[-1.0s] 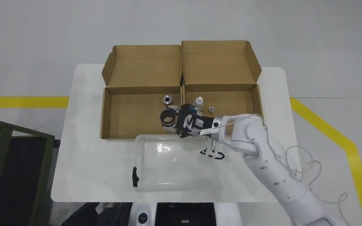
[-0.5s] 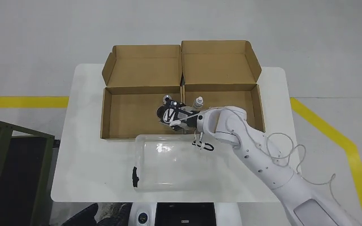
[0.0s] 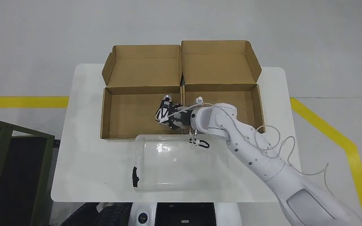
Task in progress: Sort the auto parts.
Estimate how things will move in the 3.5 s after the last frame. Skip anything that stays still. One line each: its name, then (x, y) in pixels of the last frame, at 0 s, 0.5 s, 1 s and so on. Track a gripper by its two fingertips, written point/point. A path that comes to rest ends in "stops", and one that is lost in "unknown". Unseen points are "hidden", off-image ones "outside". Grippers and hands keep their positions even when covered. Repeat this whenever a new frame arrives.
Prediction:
robot's right gripper: (160, 122)/(164, 108) (161, 123)/(165, 110) (162, 125)/(167, 105) (157, 124)/(166, 96) (176, 138)/(192, 101) (207, 143)/(229, 106) (231, 148)/(260, 114) (234, 146)/(265, 114)

